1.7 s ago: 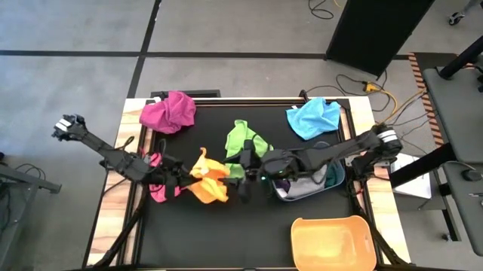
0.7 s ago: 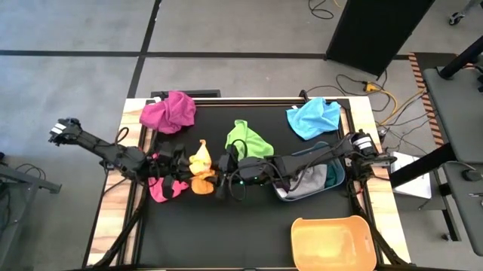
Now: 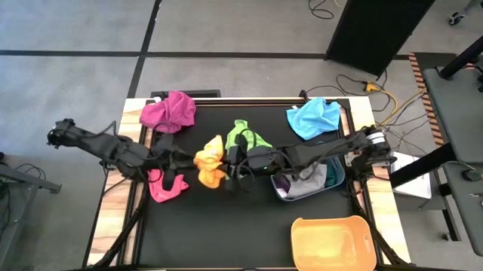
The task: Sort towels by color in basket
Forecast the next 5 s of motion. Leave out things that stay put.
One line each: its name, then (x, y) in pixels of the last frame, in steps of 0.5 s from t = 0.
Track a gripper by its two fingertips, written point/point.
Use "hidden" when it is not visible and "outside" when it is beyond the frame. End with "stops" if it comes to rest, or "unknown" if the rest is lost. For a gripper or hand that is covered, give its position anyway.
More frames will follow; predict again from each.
orange towel: (210, 162) (236, 148) (252, 145) (257, 150) (268, 158) (303, 154) (300, 149) (297, 150) (294, 152) (291, 154) (292, 167)
left gripper: (200, 157)/(198, 168) (189, 151)/(191, 162) (195, 156)/(199, 166) (197, 158)/(199, 170) (181, 157)/(181, 169) (179, 158)/(179, 169) (172, 139)/(173, 150) (170, 135)/(171, 143) (174, 138)/(176, 145) (177, 141)/(180, 147) (180, 148)/(182, 153)
right gripper: (217, 165)/(217, 168) (246, 152)/(246, 155) (265, 149)/(264, 152) (266, 151)/(265, 154) (269, 155)/(269, 158) (292, 146)/(292, 149) (291, 142)/(291, 146) (288, 147)/(288, 150) (287, 151)/(287, 155) (285, 156)/(285, 160) (285, 172)/(286, 176)

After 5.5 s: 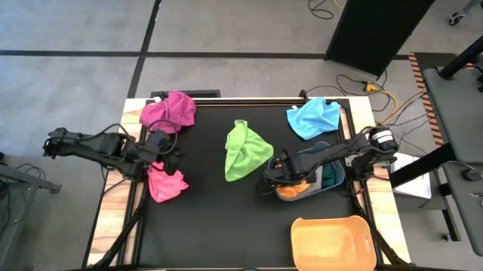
left gripper: (183, 152)/(183, 156) (183, 152)/(183, 156) (182, 150)/(183, 154) (183, 150)/(183, 154) (187, 149)/(188, 153) (202, 150)/(202, 153) (216, 150)/(215, 153) (211, 154)/(209, 157) stops
right gripper: (283, 178)/(285, 182) (276, 170)/(281, 181) (274, 165)/(279, 177) (275, 172)/(281, 183) (276, 165)/(282, 175) (283, 156)/(288, 165) stops

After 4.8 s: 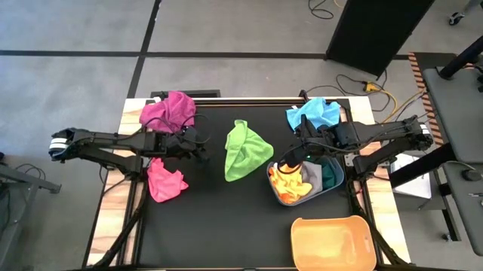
light green towel: (245, 151) (245, 151) (245, 151) (245, 151) (245, 151) (245, 152) (245, 146) (248, 143) (253, 146) (257, 149) (292, 206)
left gripper: (211, 157)/(209, 160) (211, 157)/(210, 160) (223, 156)/(217, 166) (236, 156)/(230, 169) (243, 149)/(237, 162) (245, 150)/(241, 157) (245, 145)/(243, 149) (246, 139)/(245, 143) (248, 137)/(248, 143) (251, 136)/(251, 144) (226, 126)/(227, 141)
right gripper: (284, 154)/(289, 163) (284, 154)/(289, 163) (281, 153)/(286, 164) (289, 151)/(296, 166) (291, 155)/(299, 169) (291, 156)/(300, 171) (286, 158)/(295, 173) (280, 157)/(288, 170) (277, 153)/(281, 162) (273, 149)/(274, 154) (301, 199)/(303, 202)

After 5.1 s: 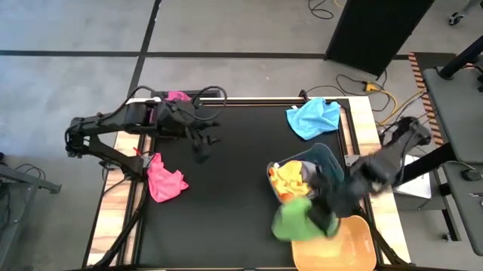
light green towel: (300, 220) (326, 243) (338, 249) (336, 248) stops
left gripper: (220, 124)/(220, 140) (207, 134)/(205, 149) (197, 138)/(196, 153) (195, 136)/(193, 151) (191, 135)/(190, 149) (192, 134)/(191, 149) (197, 135)/(196, 150) (205, 133)/(208, 146) (208, 121)/(211, 134) (210, 123)/(213, 135) (201, 119)/(203, 132)
right gripper: (308, 212)/(310, 215) (329, 244)/(332, 247) (327, 251)/(332, 254) (322, 239)/(336, 249) (313, 203)/(328, 218) (292, 147)/(295, 164) (291, 108)/(302, 119) (303, 109)/(321, 114) (305, 113)/(325, 114) (312, 114)/(318, 114) (310, 105)/(315, 105)

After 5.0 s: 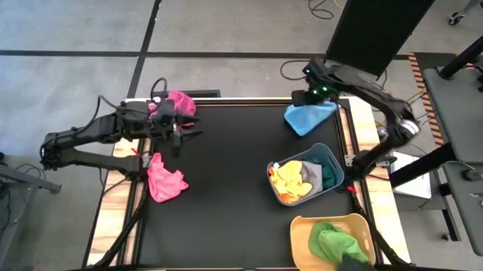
light blue towel: (309, 115) (286, 163) (330, 228) (333, 239) (334, 240) (334, 241) (329, 240) (319, 237) stops
left gripper: (201, 119)/(203, 132) (195, 117)/(197, 130) (191, 120)/(193, 133) (190, 121)/(193, 134) (188, 126)/(191, 139) (186, 131)/(188, 144) (186, 132)/(187, 146) (181, 136)/(183, 150) (172, 146)/(176, 157) (174, 160)/(171, 172) (175, 174)/(168, 185)
right gripper: (310, 105)/(315, 105) (312, 148)/(315, 151) (333, 211)/(336, 213) (326, 234)/(330, 236) (325, 234)/(330, 237) (325, 234)/(330, 237) (320, 238)/(327, 242) (306, 231)/(318, 242) (310, 222)/(325, 233) (295, 193)/(300, 207) (280, 168)/(279, 185)

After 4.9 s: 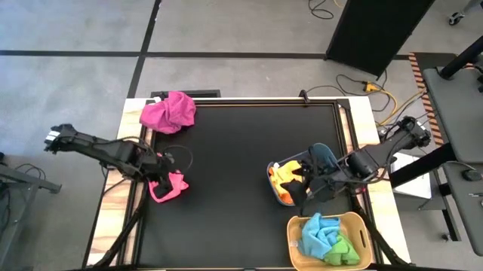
bright pink towel: (165, 181) (170, 183) (187, 182) (200, 170) (211, 157) (217, 153) (219, 152) (258, 173) (305, 199) (353, 226) (358, 224)
left gripper: (175, 171)/(168, 183) (177, 182)/(171, 190) (191, 179)/(187, 184) (198, 165)/(197, 169) (203, 153)/(202, 157) (201, 144)/(201, 151) (196, 133)/(195, 144) (193, 129)/(190, 141) (189, 127)/(185, 139) (186, 125)/(180, 136) (184, 123)/(177, 135)
right gripper: (282, 169)/(281, 186) (271, 164)/(271, 181) (260, 160)/(255, 181) (247, 154)/(240, 178) (231, 144)/(224, 171) (226, 145)/(222, 164) (229, 154)/(227, 160) (262, 175)/(263, 178) (303, 198)/(305, 201) (343, 222)/(347, 225) (349, 218)/(353, 221)

